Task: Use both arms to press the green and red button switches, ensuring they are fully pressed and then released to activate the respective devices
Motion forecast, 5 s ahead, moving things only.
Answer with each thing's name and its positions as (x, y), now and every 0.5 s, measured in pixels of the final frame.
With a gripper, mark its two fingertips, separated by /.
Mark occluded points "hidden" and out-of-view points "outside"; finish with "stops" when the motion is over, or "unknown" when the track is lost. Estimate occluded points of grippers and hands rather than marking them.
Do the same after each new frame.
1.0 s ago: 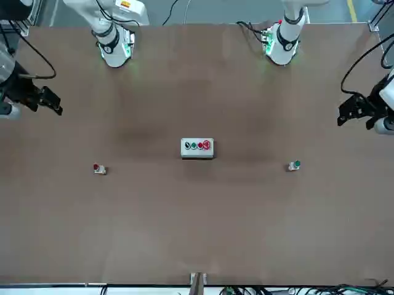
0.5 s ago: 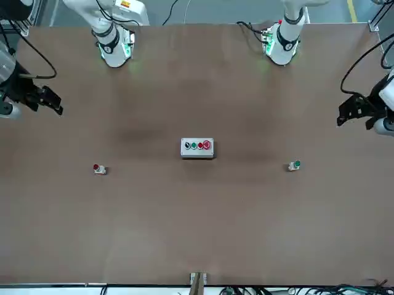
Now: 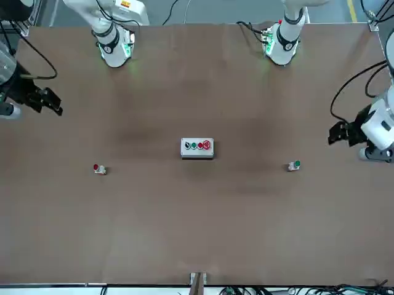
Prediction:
left gripper: (60, 115)/(62, 111) (62, 143)/(63, 139) (75, 162)/(77, 158) (82, 165)/(84, 161) (90, 169)/(91, 165) (94, 171)/(96, 167) stops
right gripper: (330, 144)/(329, 140) (316, 151)/(316, 147) (309, 158)/(308, 154) (303, 160)/(302, 156) (298, 161)/(297, 157) (297, 162)/(296, 159) stops

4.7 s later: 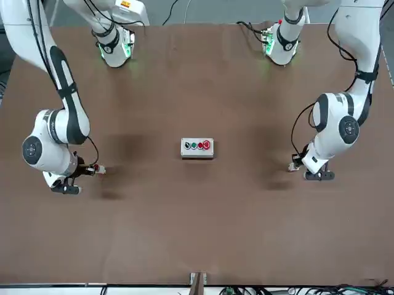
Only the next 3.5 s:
left gripper: (95, 173)/(97, 169) (95, 174)/(96, 169) (92, 174)/(93, 170) (88, 172)/(89, 168) (88, 164)/(89, 160) (85, 154)/(86, 149) (68, 135)/(69, 131) (54, 120)/(56, 116)
right gripper: (295, 165)/(294, 161) (296, 165)/(295, 161) (296, 166)/(295, 161) (301, 162)/(300, 158) (315, 153)/(313, 149) (327, 143)/(325, 138) (335, 129)/(334, 124) (342, 117)/(340, 112)

